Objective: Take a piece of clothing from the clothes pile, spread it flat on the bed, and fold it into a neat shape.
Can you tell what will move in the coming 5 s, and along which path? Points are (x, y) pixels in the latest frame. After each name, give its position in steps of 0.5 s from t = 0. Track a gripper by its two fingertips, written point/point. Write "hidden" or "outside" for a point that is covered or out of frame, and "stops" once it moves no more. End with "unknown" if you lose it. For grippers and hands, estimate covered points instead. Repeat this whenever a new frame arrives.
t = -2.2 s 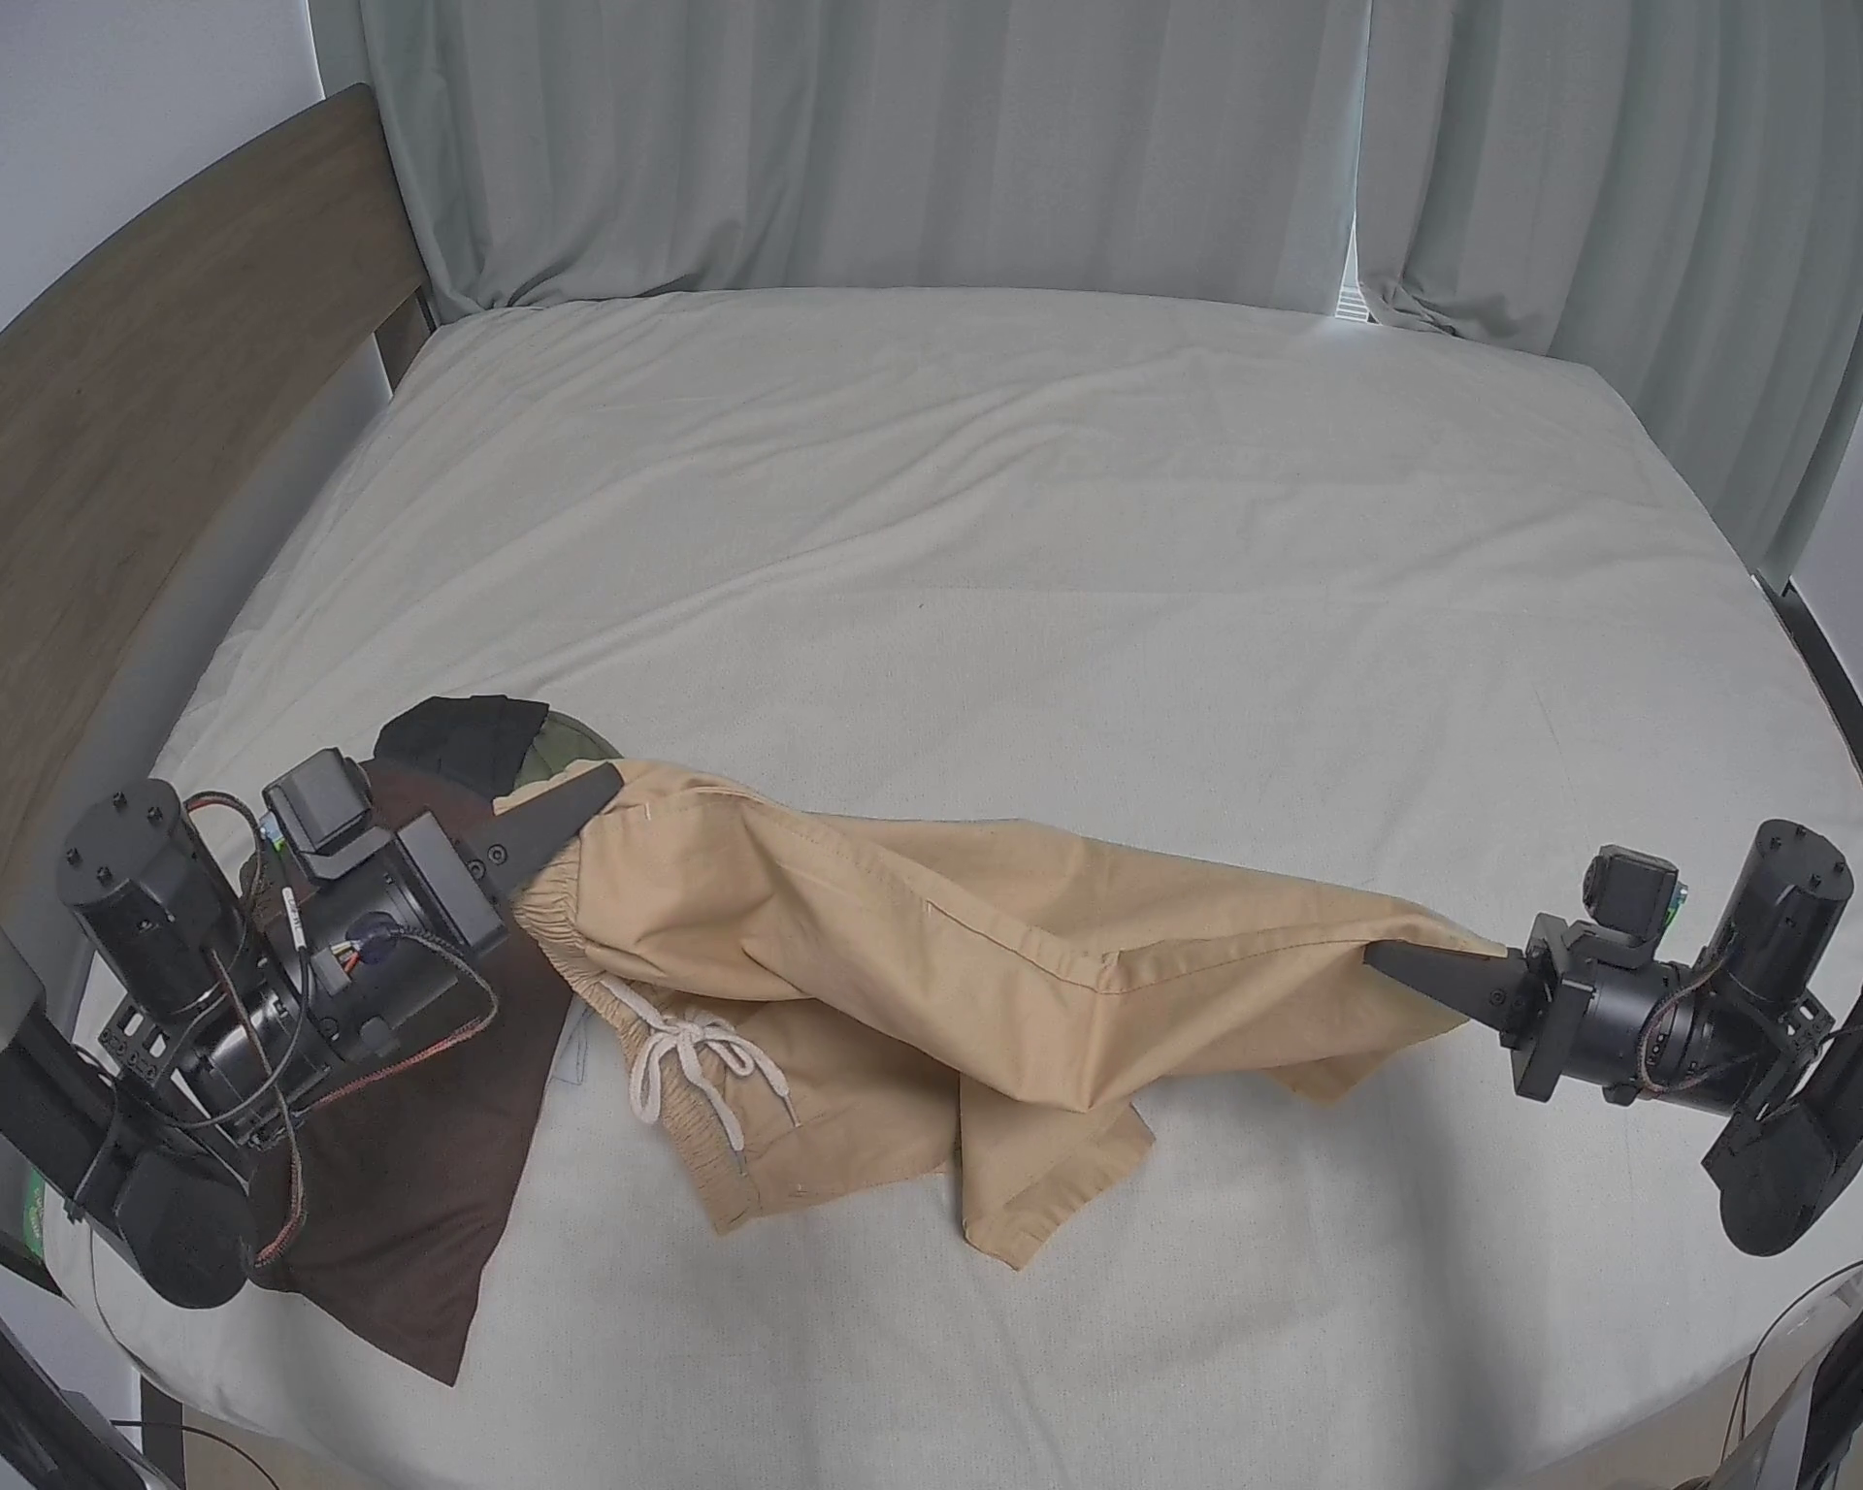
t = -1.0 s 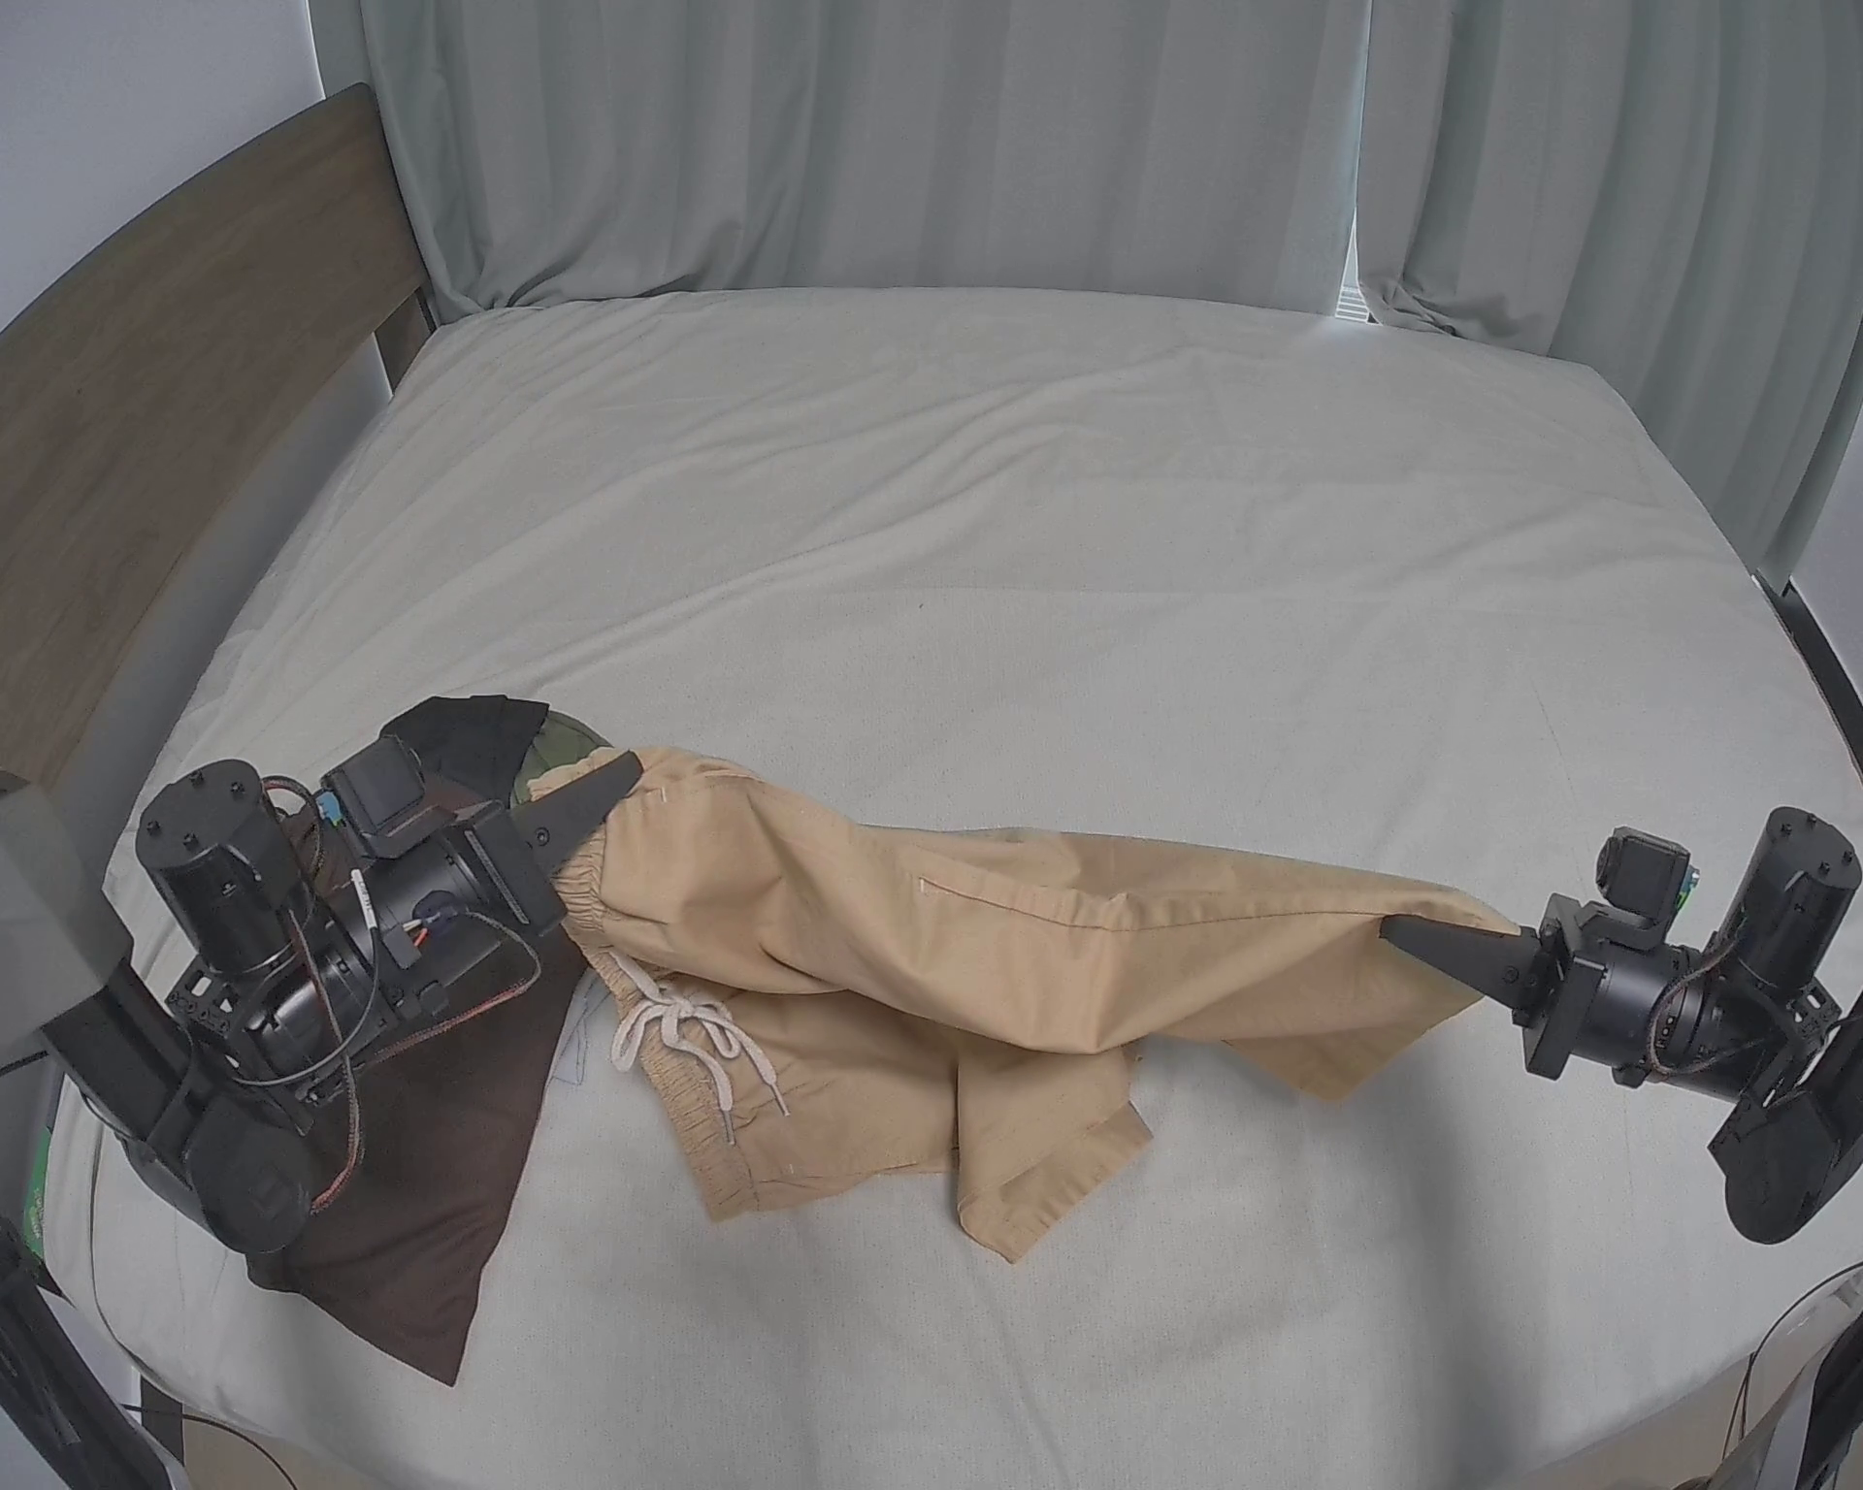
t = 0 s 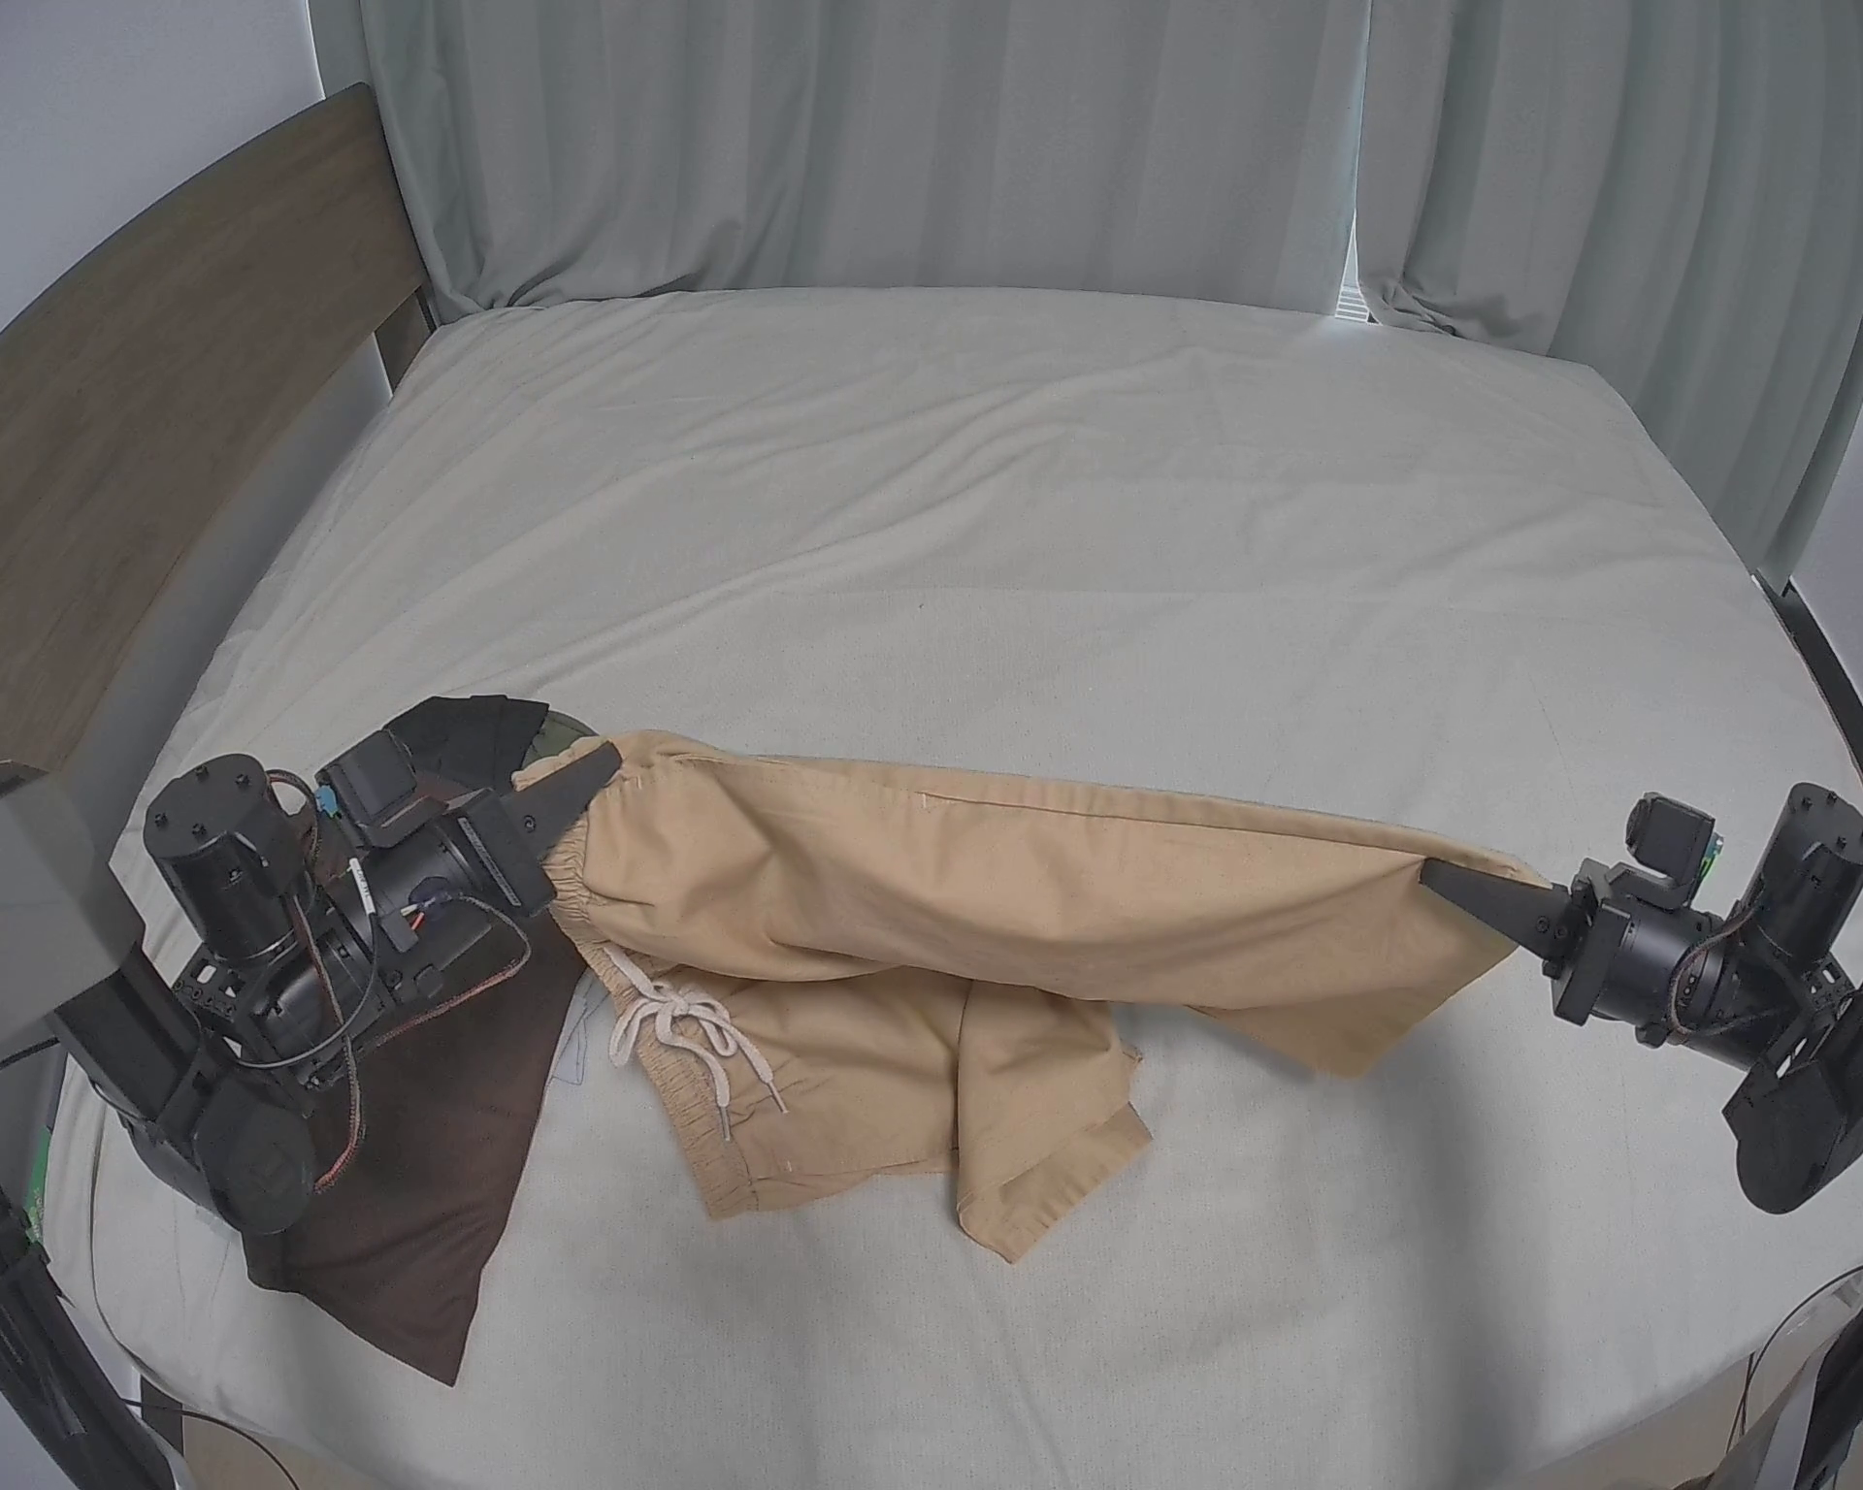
tan drawstring shorts: (955, 943) (955, 936) (955, 928) (950, 913) (943, 893) (939, 871) (933, 861) stops
robot's left gripper: (606, 762)/(611, 760) (603, 756)/(608, 754) (583, 750)/(588, 748) (577, 748)/(582, 746) (589, 729)/(595, 727) (592, 688)/(597, 686) (597, 677)/(602, 675) (603, 663)/(608, 660) (610, 645)/(615, 642) (624, 649)/(628, 646) (629, 663)/(633, 660)
robot's right gripper: (1430, 866)/(1431, 864) (1446, 839)/(1447, 837) (1458, 822)/(1459, 821) (1447, 789)/(1448, 788) (1437, 713)/(1438, 713) (1401, 663)/(1403, 663) (1371, 636)/(1373, 637) (1348, 609)/(1350, 610) (1317, 610)/(1319, 611) (1297, 616)/(1299, 617) (1284, 629)/(1286, 630)

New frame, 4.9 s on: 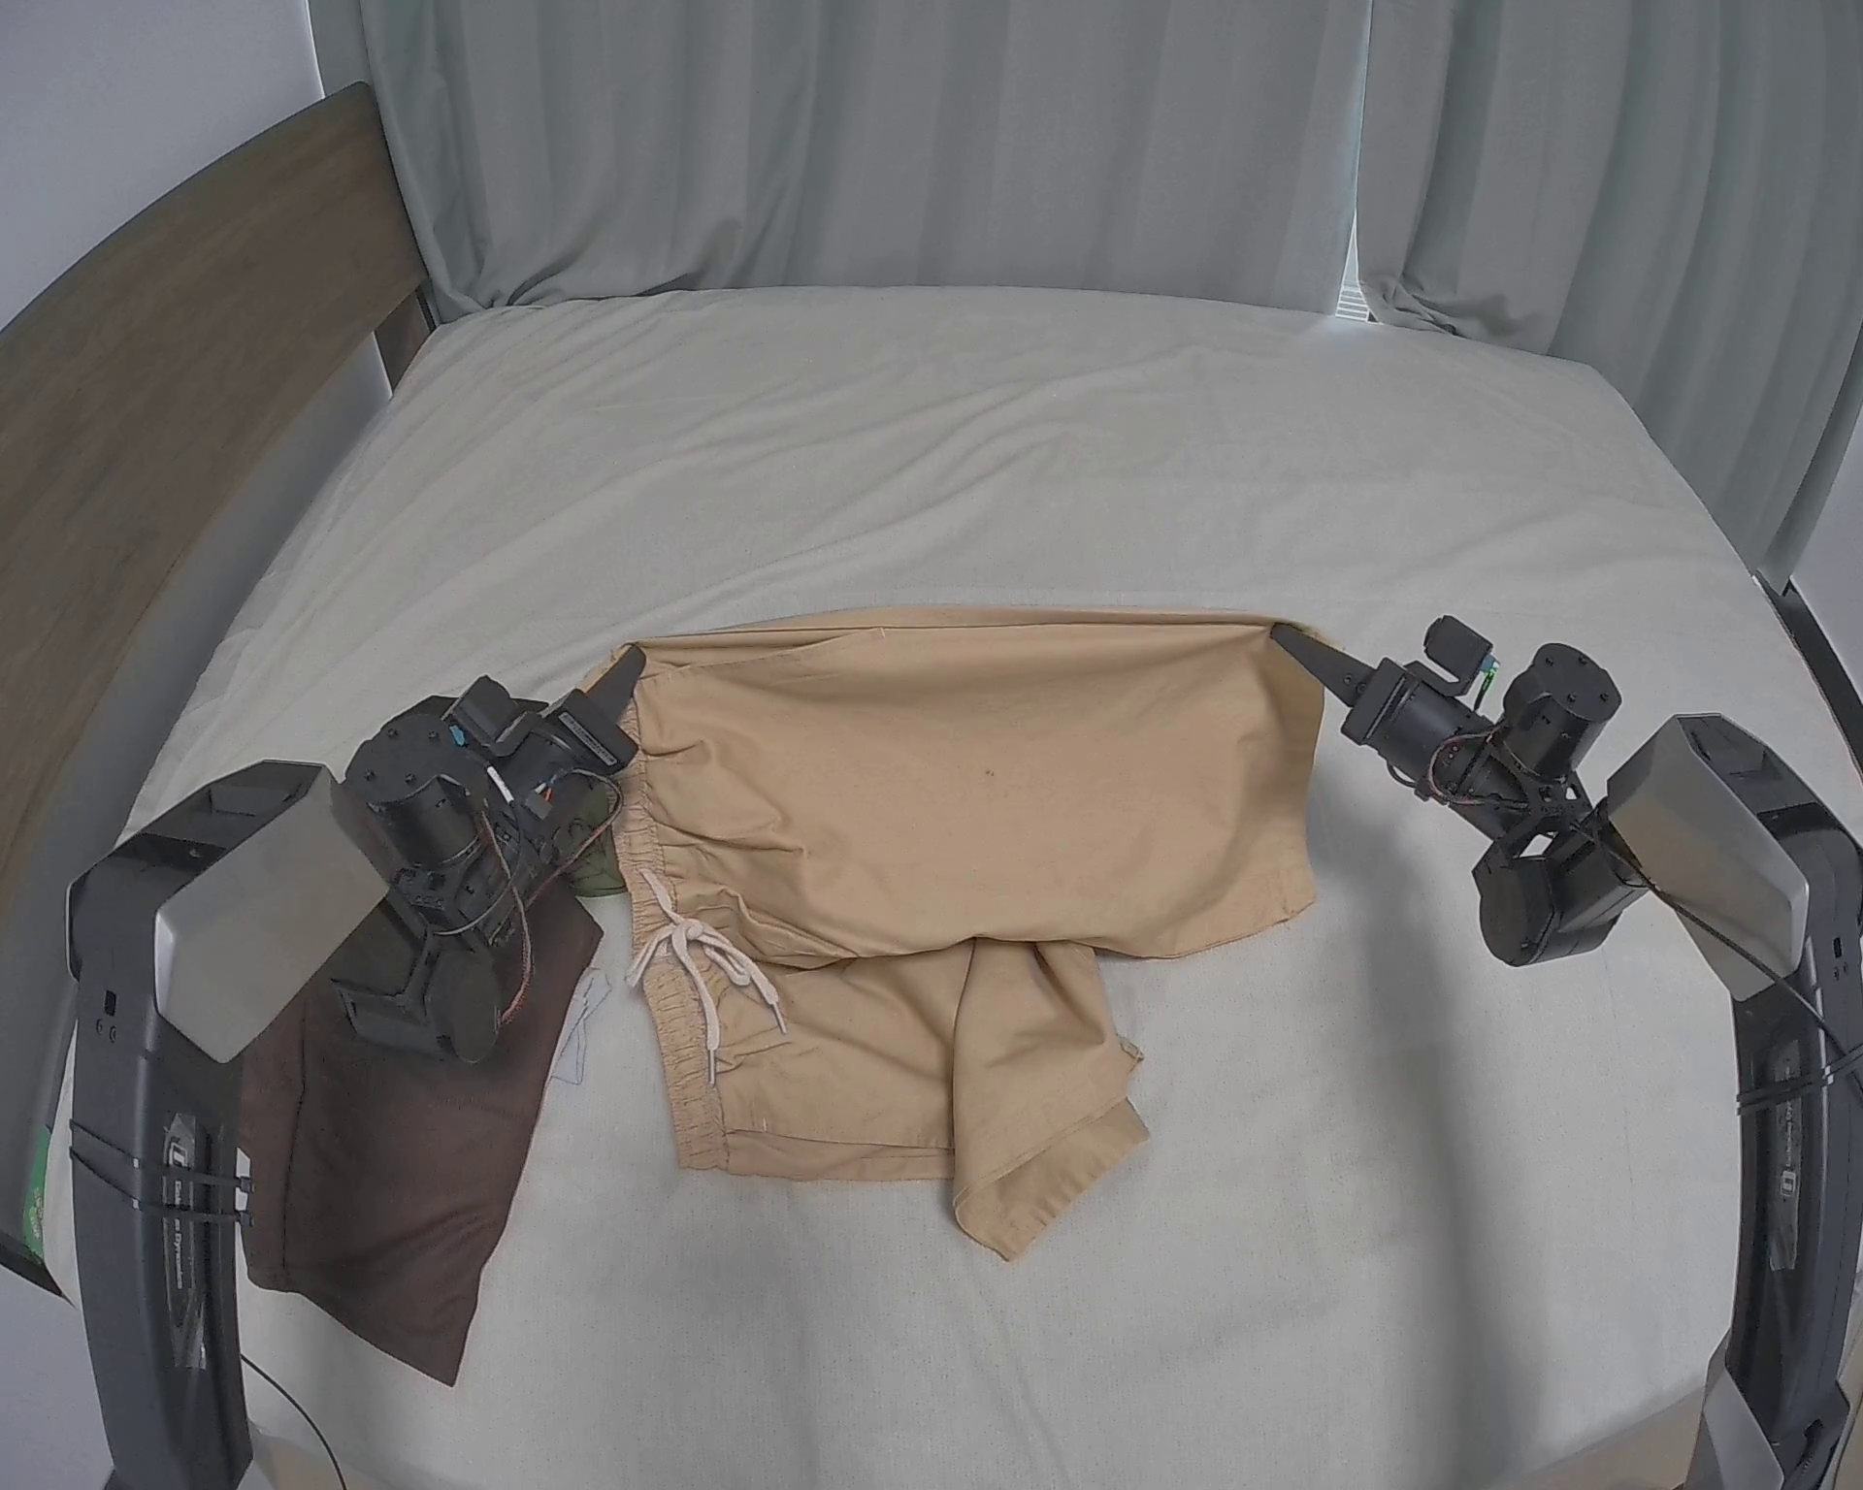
tan drawstring shorts: (923, 859) (921, 863) (914, 878) (911, 898) stops
robot's left gripper: (628, 664)/(632, 661) (629, 663)/(633, 660) (607, 672)/(654, 634) (607, 728)/(660, 667) (569, 853)/(647, 808) (532, 872)/(613, 849) (554, 945)/(635, 968) (567, 1012)/(654, 1060) (575, 1030)/(661, 1078) stops
robot's right gripper: (1285, 627)/(1287, 628) (1283, 619)/(1285, 619) (1256, 608)/(1283, 615) (1226, 653)/(1263, 661) (1230, 704)/(1264, 717) (1256, 795)/(1287, 795) (1234, 895)/(1266, 886) (1199, 969)/(1239, 964) (1172, 1007)/(1218, 1006) (1143, 1036)/(1196, 1040) (1120, 1066)/(1175, 1071)

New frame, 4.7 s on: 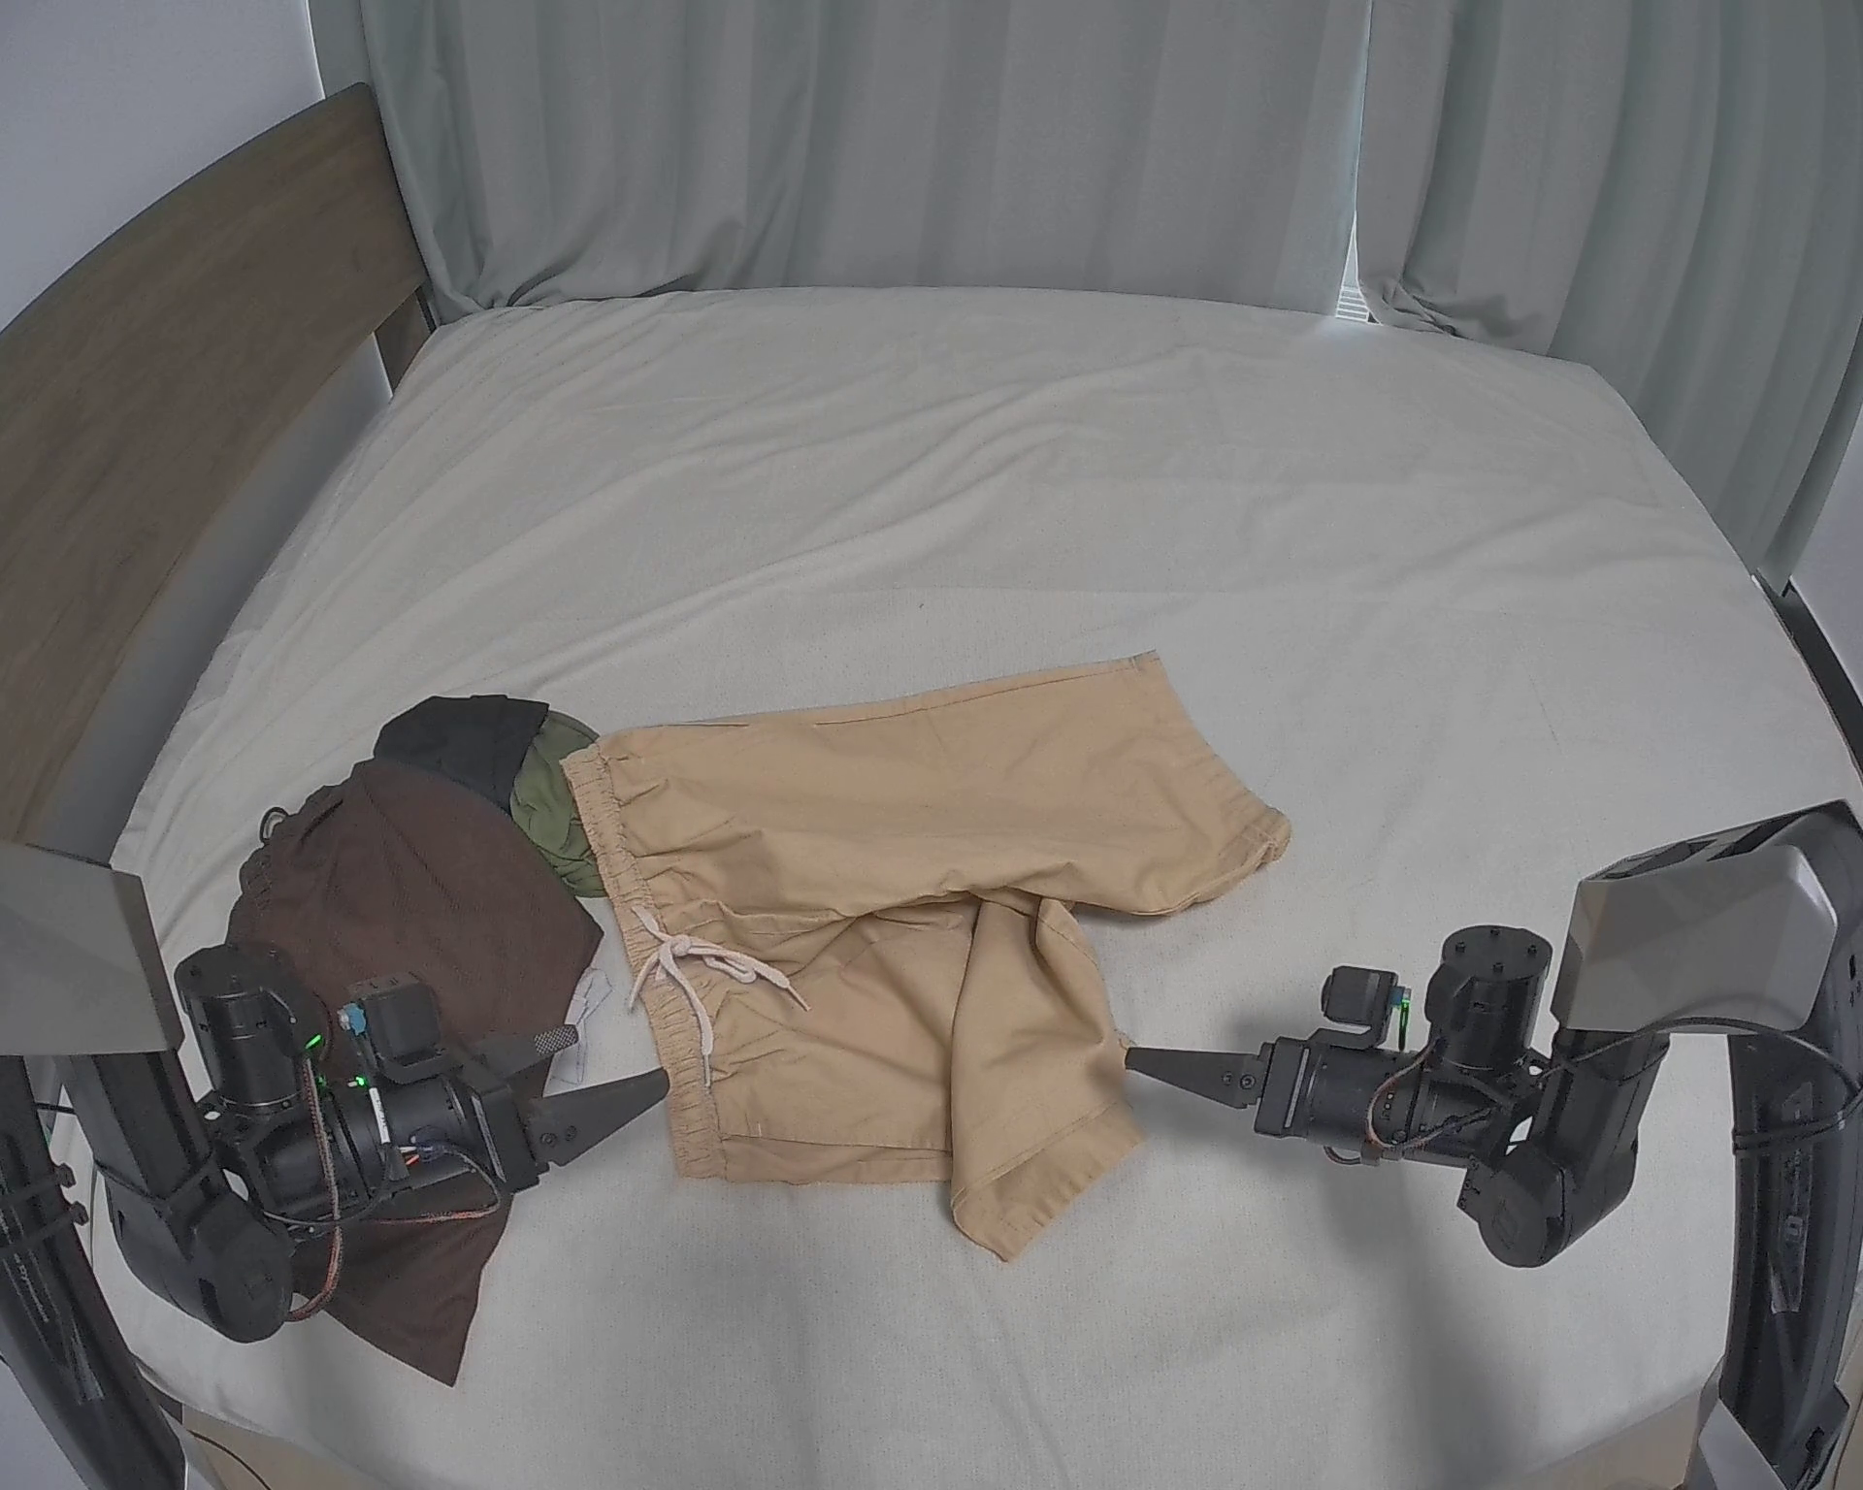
robot's left gripper: (576, 1036)/(662, 1084) (578, 1041)/(665, 1088) (578, 1047)/(665, 1097) (581, 1051)/(668, 1101) (582, 1055)/(669, 1107) (583, 1056)/(670, 1108) (586, 1061)/(673, 1113) stops
robot's right gripper: (1132, 1052)/(1186, 1057) (1111, 1071)/(1167, 1077) (1056, 1073)/(1118, 1073) (1056, 1025)/(1118, 1025) (1080, 995)/(1141, 996) (1125, 998)/(1128, 999) (1206, 931)/(1209, 931) (1226, 854)/(1229, 855) (1244, 817)/(1247, 817) (1210, 892)/(1266, 895) (1161, 980)/(1229, 968)

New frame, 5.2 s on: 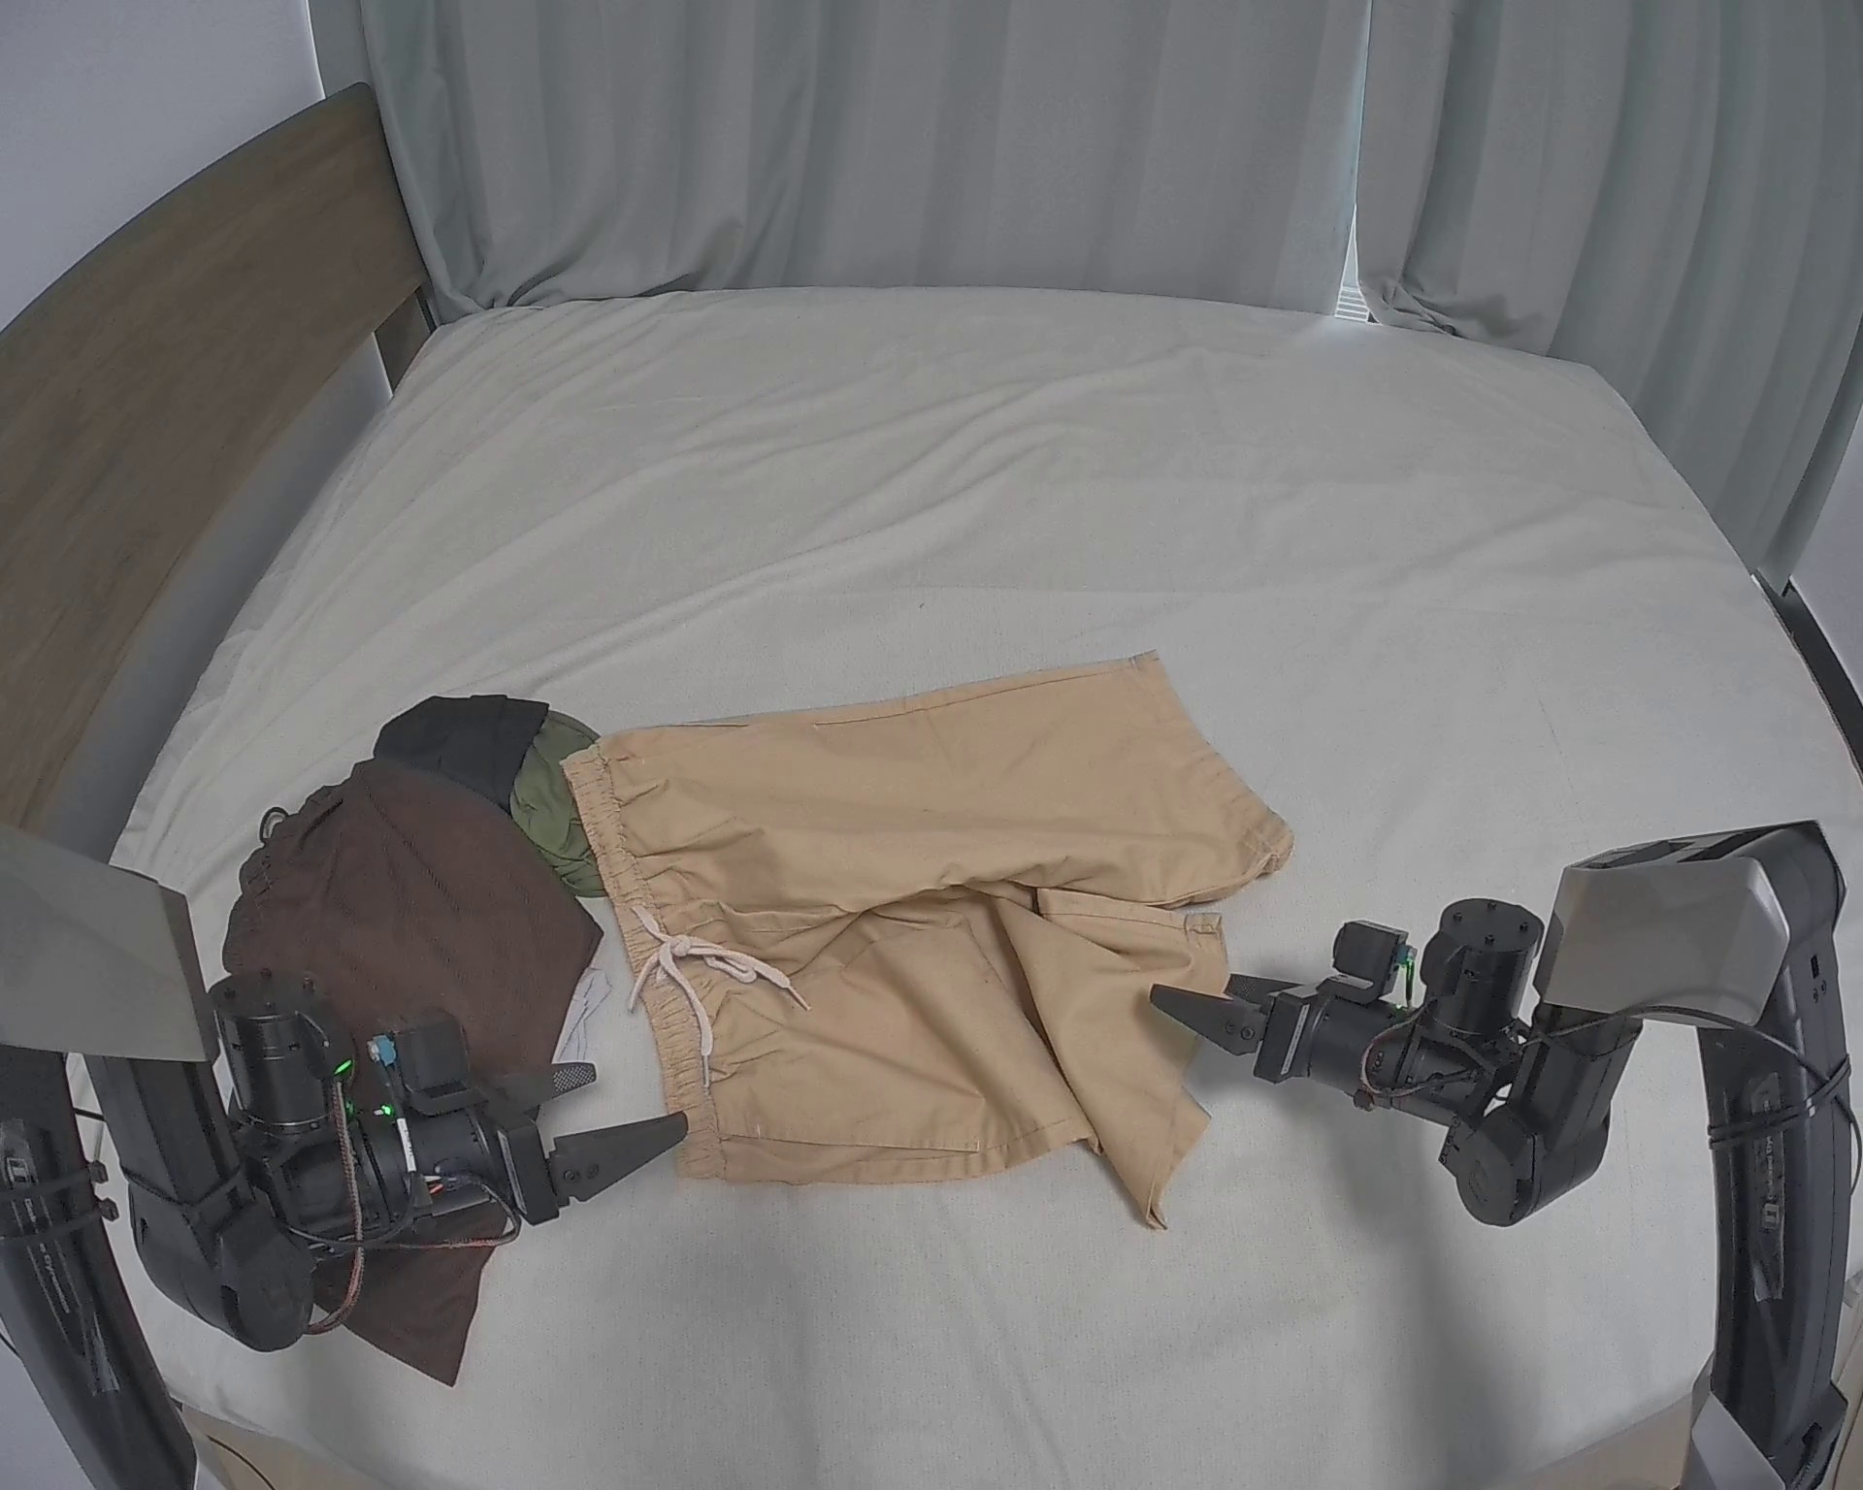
robot's left gripper: (595, 1075)/(682, 1126) (593, 1073)/(680, 1125) (594, 1073)/(681, 1125) (597, 1078)/(684, 1133) (599, 1085)/(686, 1139) (605, 1105)/(693, 1159) (617, 1131)/(702, 1172) (652, 1149)/(737, 1183) (681, 1130)/(767, 1165) (703, 1145)/(773, 1174) (710, 1157)/(717, 1160)
robot's right gripper: (1157, 987)/(1225, 975) (1182, 990)/(1186, 989) (1238, 922)/(1241, 922) (1237, 887)/(1240, 886) (1234, 886)/(1243, 884) (1244, 921)/(1319, 909) (1256, 978)/(1323, 961) (1252, 976)/(1319, 959) (1251, 967)/(1318, 948) (1251, 965)/(1319, 947) (1262, 1026)/(1328, 1011)

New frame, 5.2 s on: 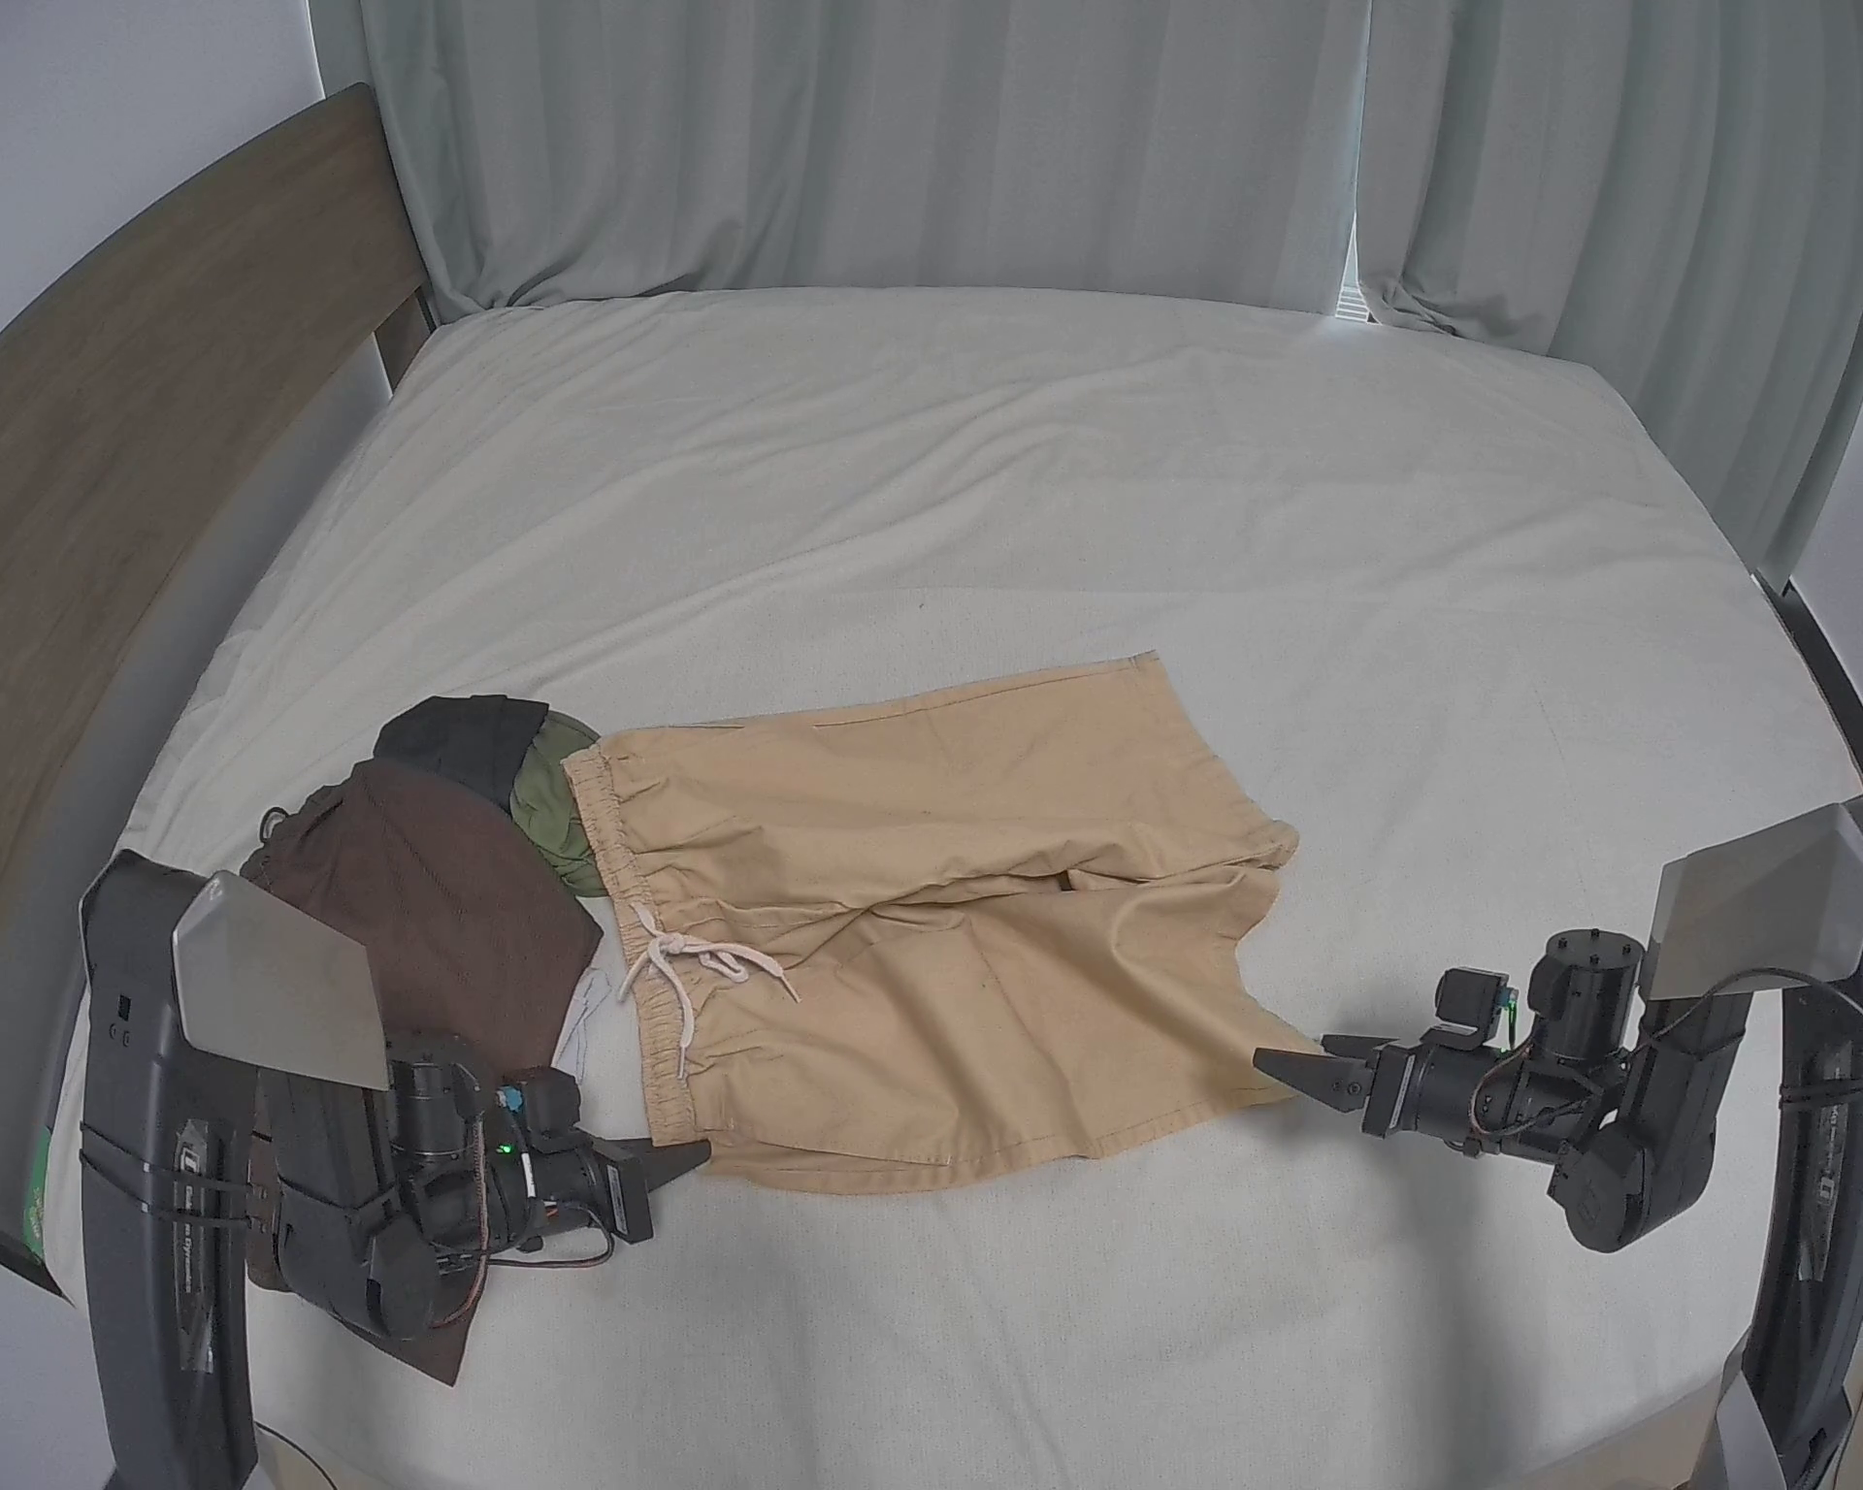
tan drawstring shorts: (940, 922) (938, 922) (935, 922) (938, 936) (947, 971) (953, 996) (956, 1006) stops
robot's left gripper: (697, 1148)/(704, 1151) (669, 1122)/(676, 1125) (664, 1118)/(671, 1121) (666, 1126)/(672, 1129) (637, 1203)/(642, 1206) (619, 1239)/(625, 1243) (624, 1255)/(629, 1259) (597, 1237)/(663, 1284) (611, 1253)/(651, 1281) (628, 1267)/(633, 1270) (629, 1269)/(634, 1272)
robot's right gripper: (1260, 1051)/(1326, 1036) (1248, 1076)/(1313, 1065) (1285, 1065)/(1302, 1062) (1312, 1069)/(1316, 1068) (1357, 1142)/(1361, 1140) (1370, 1206)/(1374, 1204) (1373, 1208)/(1376, 1206) (1332, 1226)/(1403, 1187) (1327, 1225)/(1398, 1185) (1315, 1228)/(1380, 1187) (1295, 1255)/(1359, 1213)

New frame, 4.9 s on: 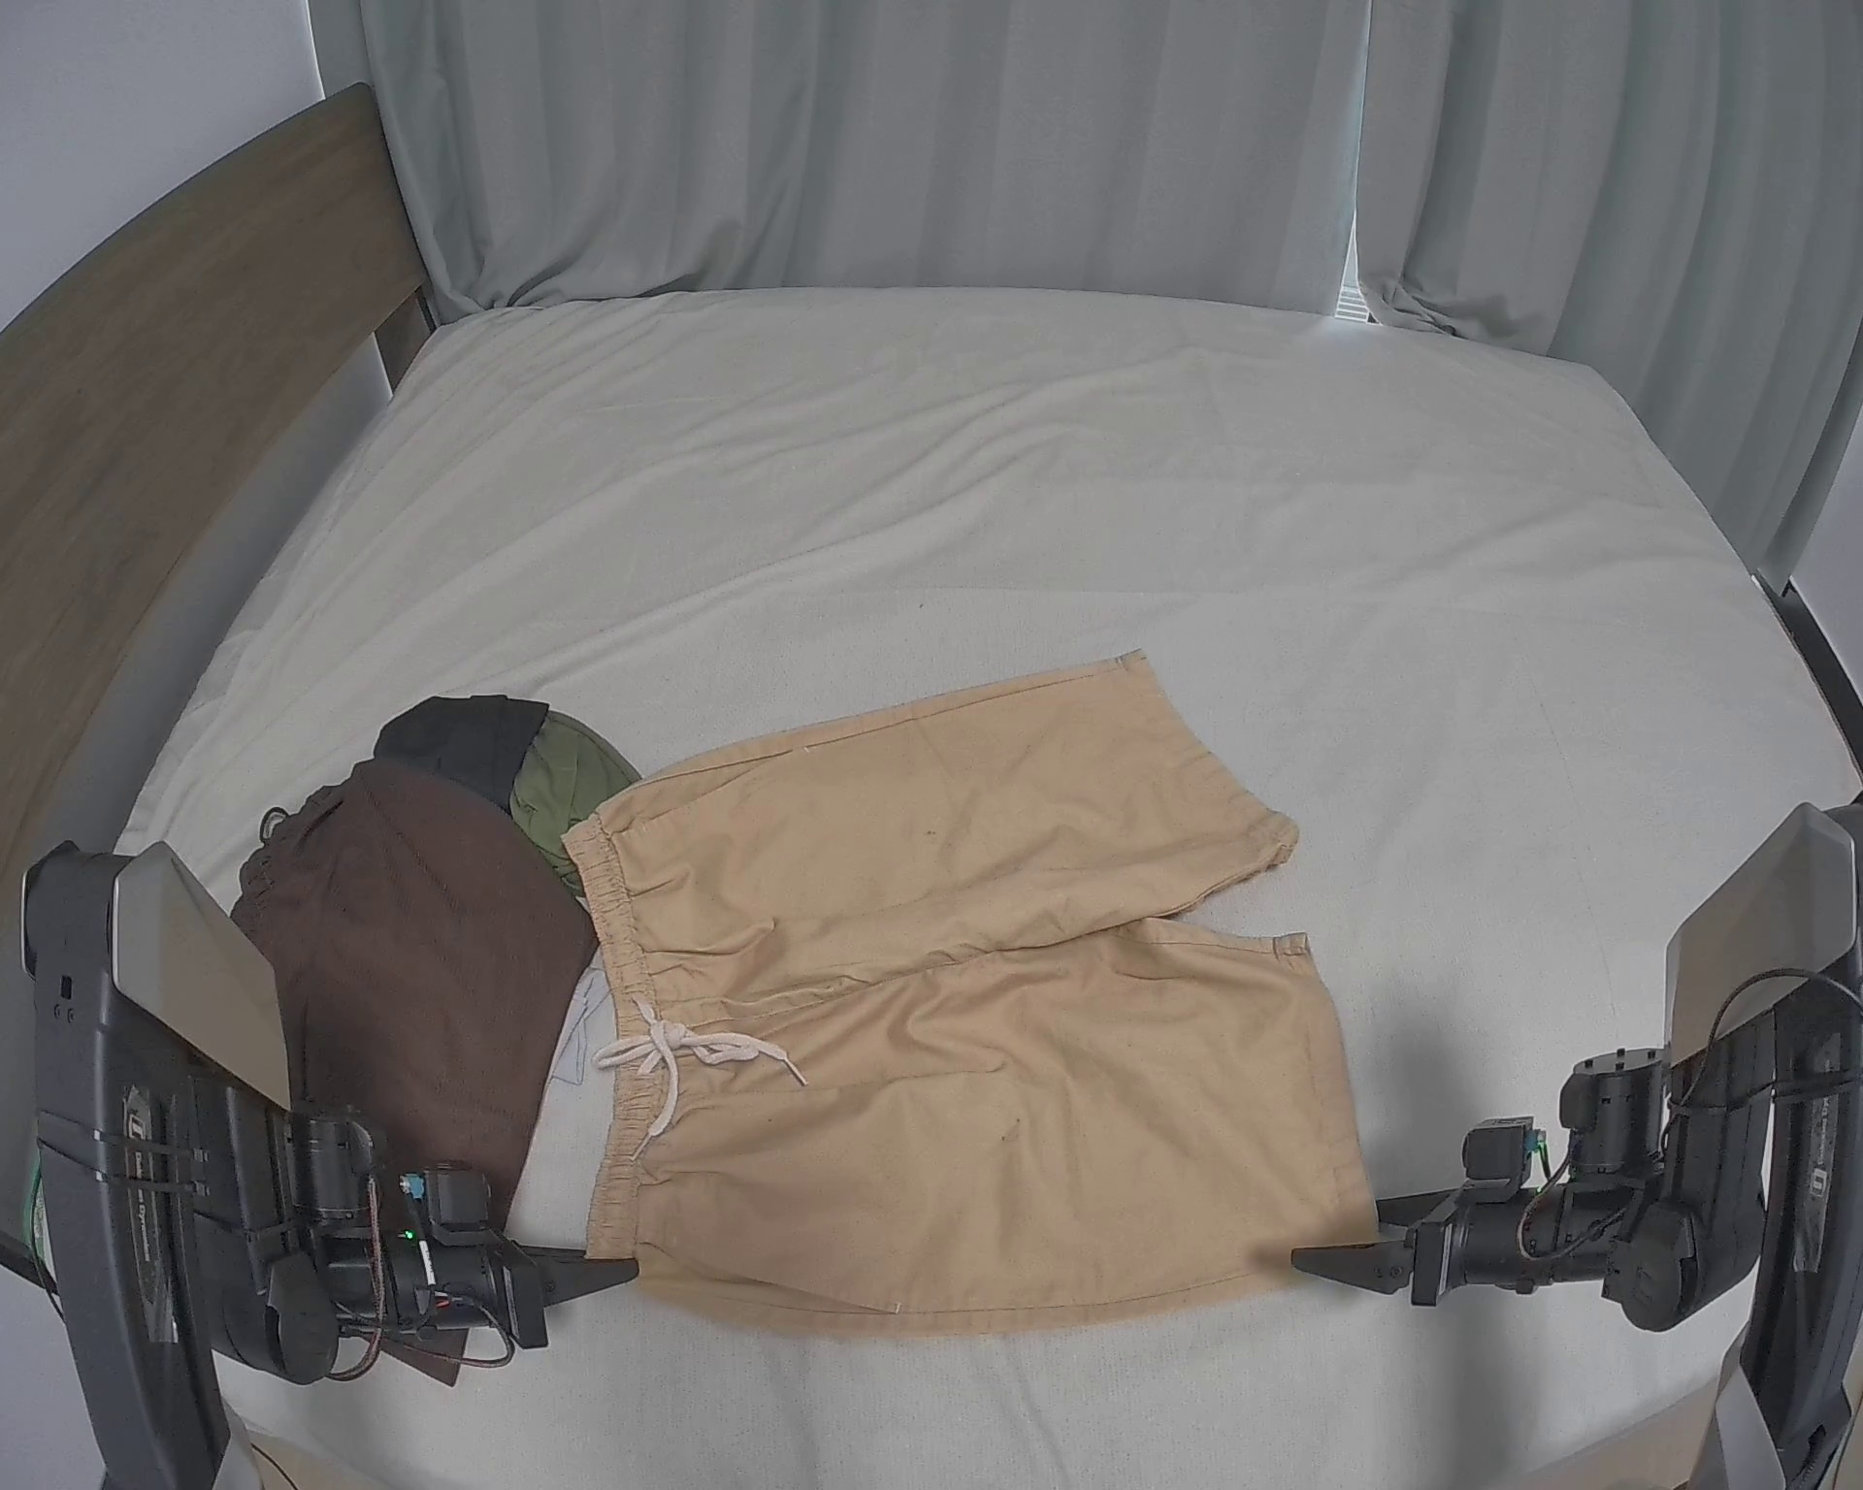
tan drawstring shorts: (961, 1013) (961, 1013) (966, 1032) (967, 1033) (966, 1026) (963, 1005) (961, 984) (955, 972) (950, 960) (955, 952) (943, 922)
robot's left gripper: (629, 1269)/(634, 1272) (629, 1270)/(633, 1274) (632, 1315)/(636, 1318) (622, 1323)/(626, 1327) (621, 1302)/(625, 1306) (625, 1250)/(629, 1255) (614, 1173)/(618, 1177) (606, 1142)/(611, 1147) (597, 1115)/(601, 1119) (591, 1095)/(595, 1098) (579, 1077)/(583, 1081)
robot's right gripper: (1296, 1253)/(1362, 1210) (1330, 1234)/(1334, 1231) (1346, 1250)/(1350, 1247) (1373, 1229)/(1377, 1226) (1371, 1217)/(1374, 1213) (1370, 1185)/(1373, 1181) (1372, 1133)/(1375, 1129) (1382, 1091)/(1385, 1087) (1391, 1061)/(1394, 1057) (1406, 1037)/(1409, 1032) (1426, 983)/(1429, 979)

